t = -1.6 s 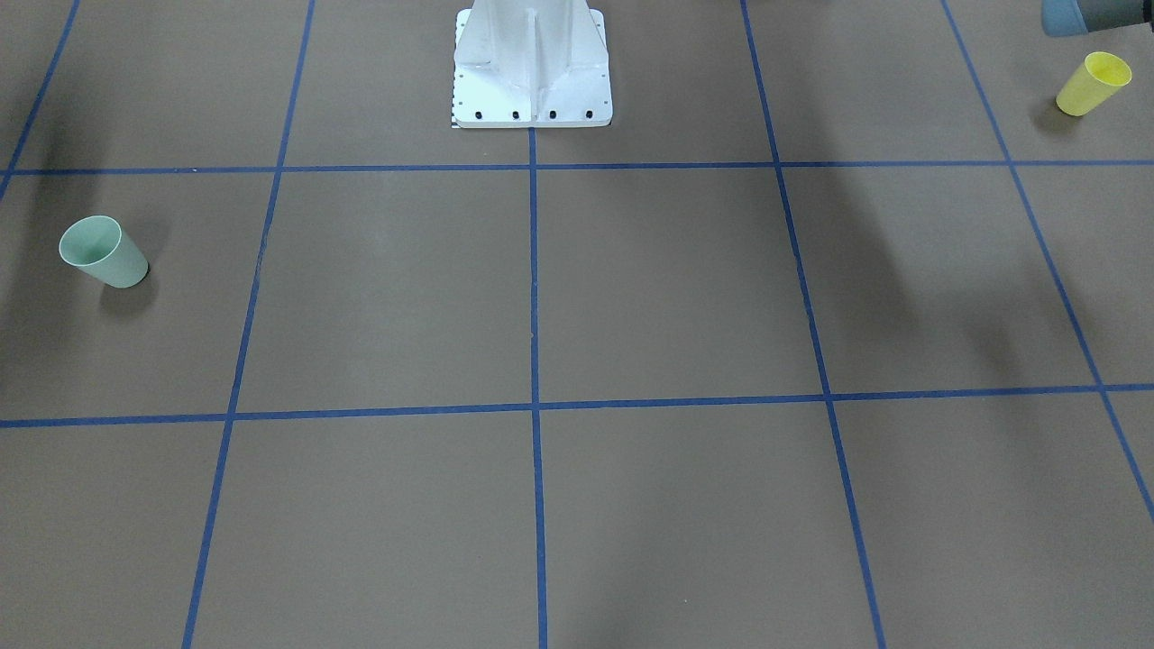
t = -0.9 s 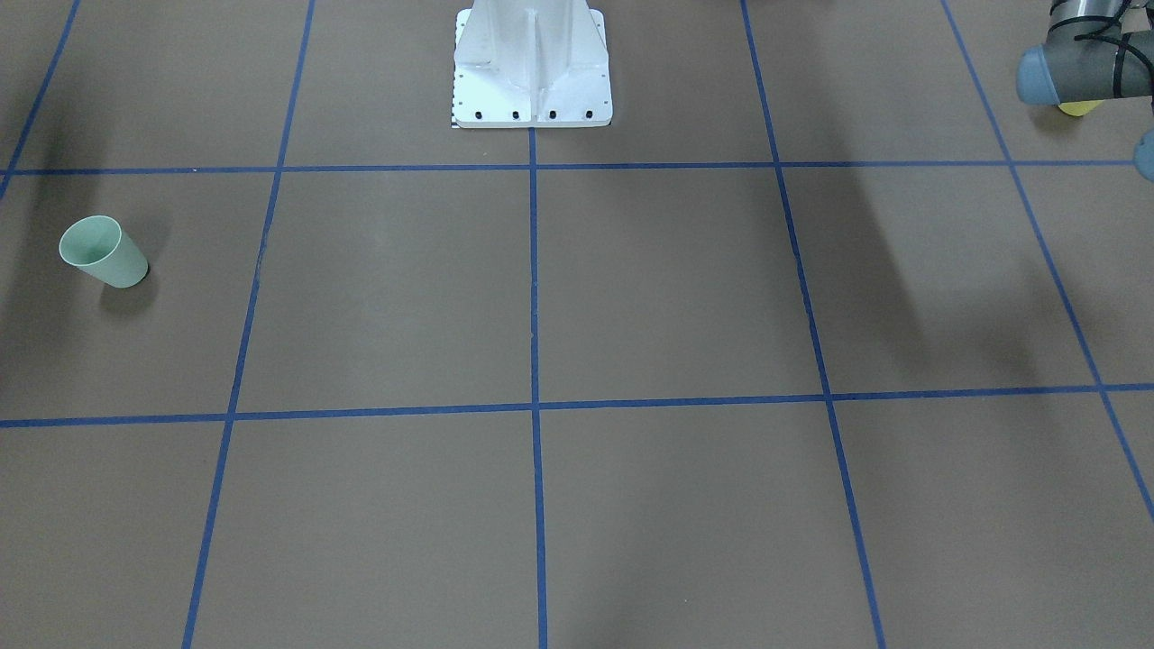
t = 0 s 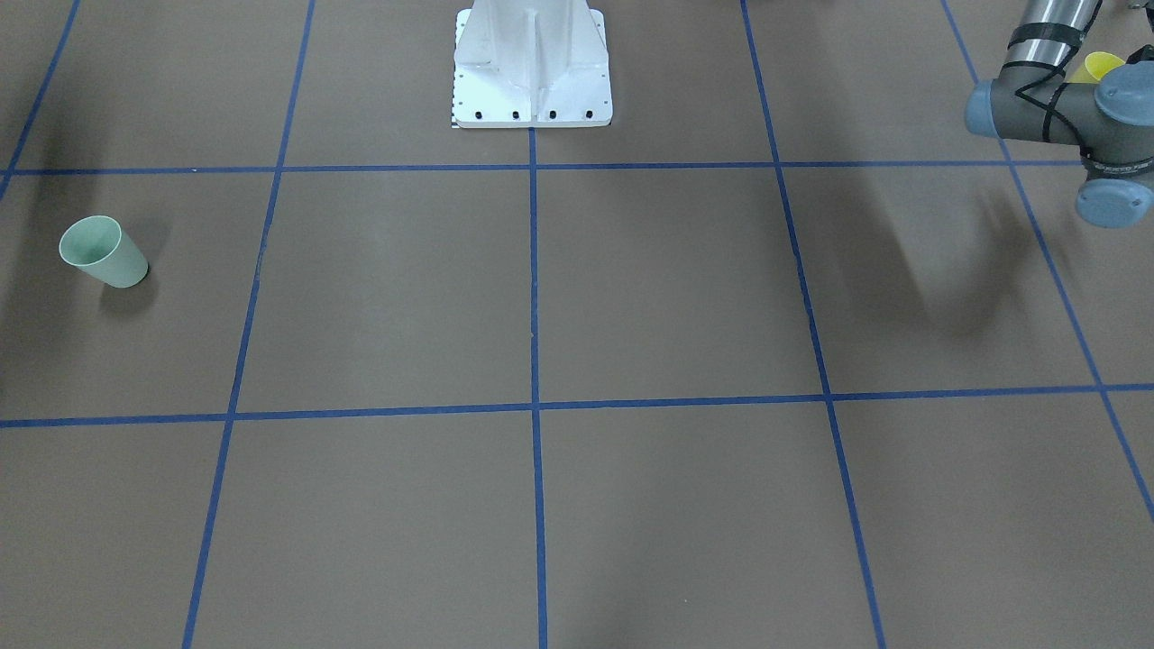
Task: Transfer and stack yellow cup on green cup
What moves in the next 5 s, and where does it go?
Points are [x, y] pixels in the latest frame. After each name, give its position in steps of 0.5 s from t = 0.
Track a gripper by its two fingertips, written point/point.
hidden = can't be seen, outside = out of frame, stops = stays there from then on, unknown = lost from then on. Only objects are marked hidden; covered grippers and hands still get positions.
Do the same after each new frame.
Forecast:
robot's left gripper: outside [1100, 68]/[1147, 96] [1088, 83]/[1134, 110] [1088, 86]/[1134, 110] [1074, 81]/[1120, 100] [1073, 73]/[1118, 90] [1079, 74]/[1113, 87] [1096, 73]/[1127, 91] outside outside outside

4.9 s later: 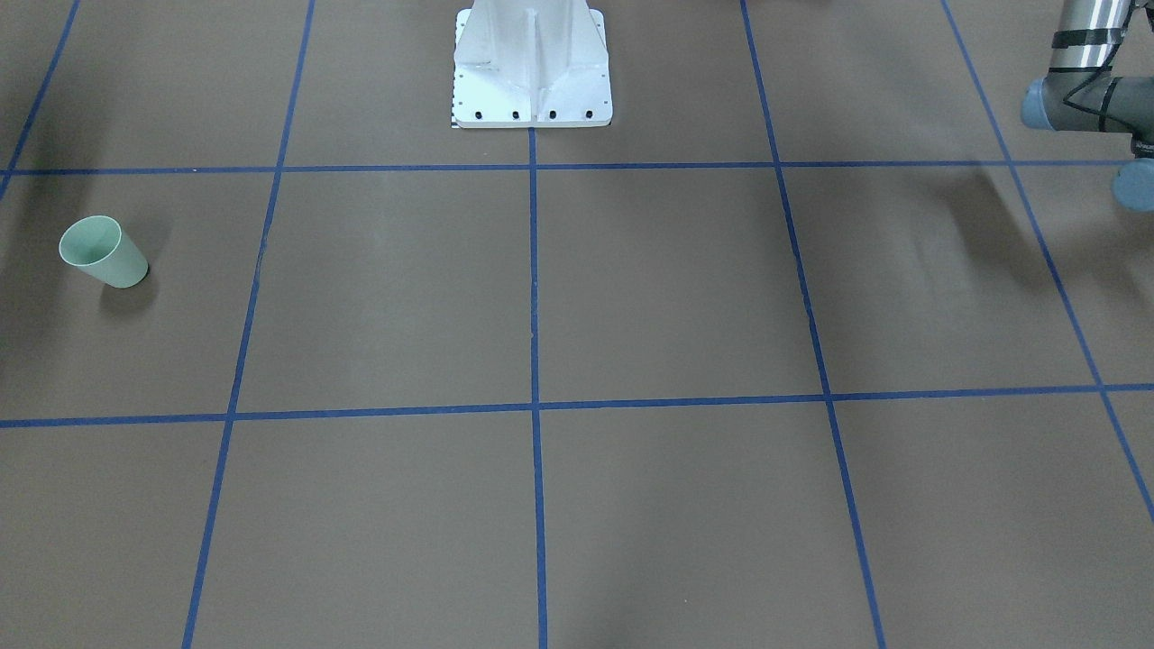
yellow cup: hidden hidden hidden hidden hidden hidden hidden [1098, 261] [1032, 234] [933, 193] [791, 177]
robot's left gripper: outside outside outside outside outside outside outside outside/[1120, 268] [1064, 250]/[1020, 202] [961, 216]/[932, 166] [810, 210]/[796, 161]

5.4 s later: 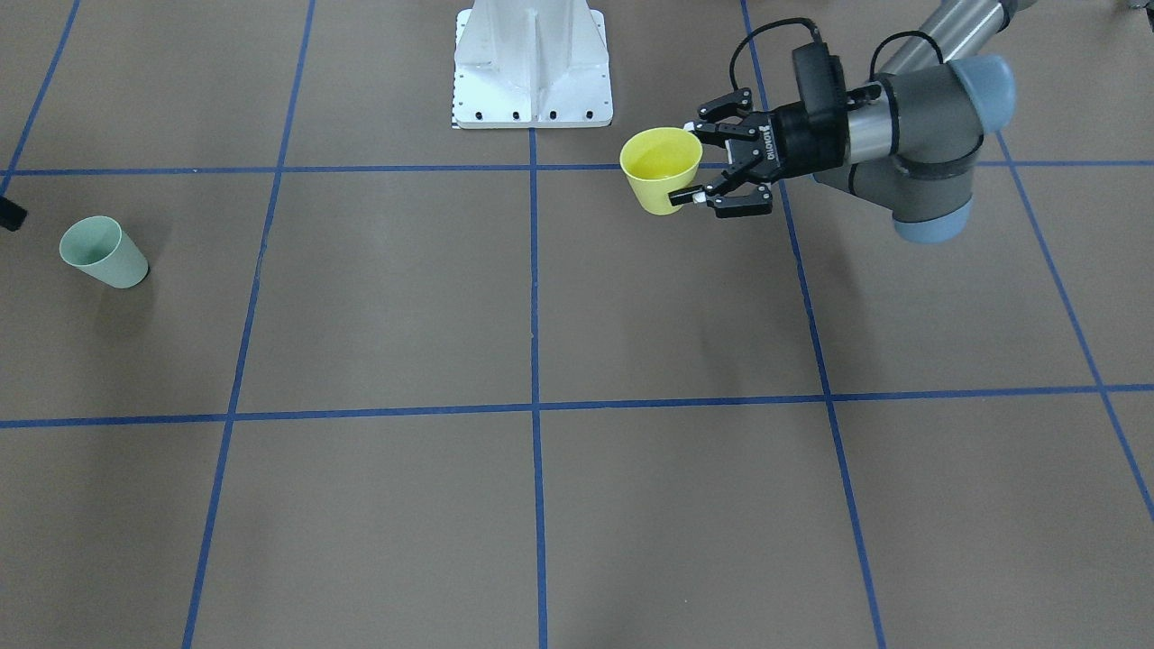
yellow cup: [660, 169] [592, 185] [568, 200] [568, 213] [575, 219] [577, 222] [575, 219] stops
robot's left gripper: [669, 198]/[661, 151] [593, 213]/[584, 166] [574, 226]/[564, 180] [581, 238]/[573, 197] [590, 246]/[581, 207] [590, 247]/[581, 208] [588, 245]/[580, 206] [587, 242]/[578, 202] [585, 237]/[577, 197] stops
robot's right gripper: [29, 224]/outside [323, 213]/[256, 239] [474, 192]/[406, 214] [518, 181]/[448, 198] [548, 179]/[478, 195] [560, 189]/[490, 204] [568, 197]/[499, 211] [570, 203]/[502, 216] [567, 209]/[511, 218] [560, 213]/[536, 217] [553, 216]/[549, 217]

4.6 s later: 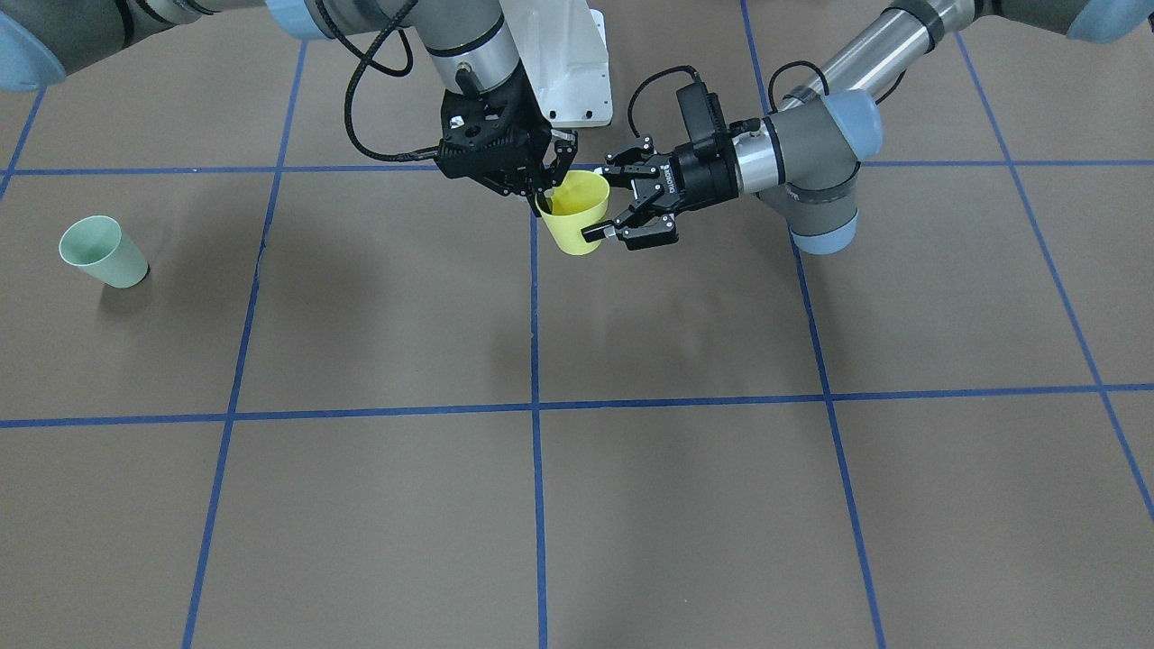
yellow cup: [573, 211] [568, 214] [553, 221] [460, 266] [367, 311] [236, 328] [89, 331] [43, 302] [4, 275] [7, 255] [9, 240]
robot's left gripper: [584, 235]/[576, 196] [584, 234]/[576, 188] [591, 238]/[581, 183] [592, 239]/[581, 183] [593, 243]/[581, 187] [605, 266]/[587, 208] [677, 353]/[639, 293] [825, 439]/[763, 391] [1008, 453]/[931, 418] outside/[1120, 366] outside
robot's right gripper: [557, 213]/[544, 216] [550, 218]/[547, 219] [538, 224]/[534, 224] [487, 248]/[484, 249] [373, 307]/[370, 307] [182, 343]/[178, 343] [56, 338]/[52, 338] outside outside outside outside

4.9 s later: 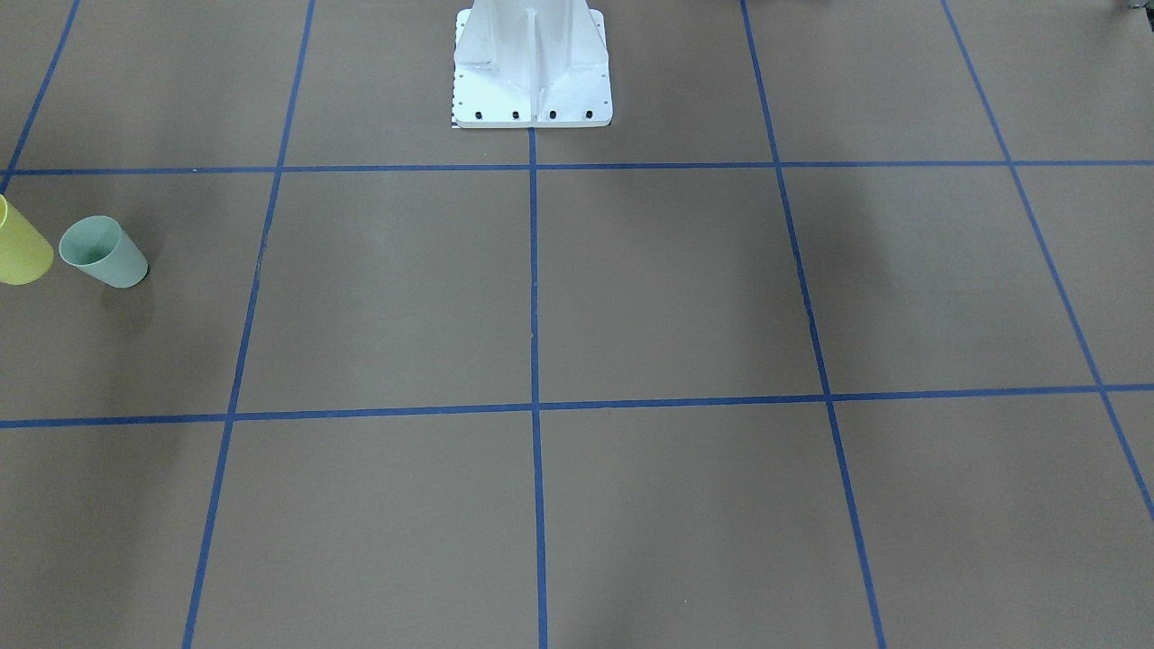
yellow cup: [9, 240] [10, 238] [25, 219] [58, 213] [63, 212] [59, 214] [71, 224] [82, 233] [92, 242] stops
robot's right gripper: outside outside outside [37, 223]/[34, 223] [28, 217]/[25, 218] [27, 221]/[24, 221] [44, 221]/[11, 226] [54, 220]/outside outside outside outside

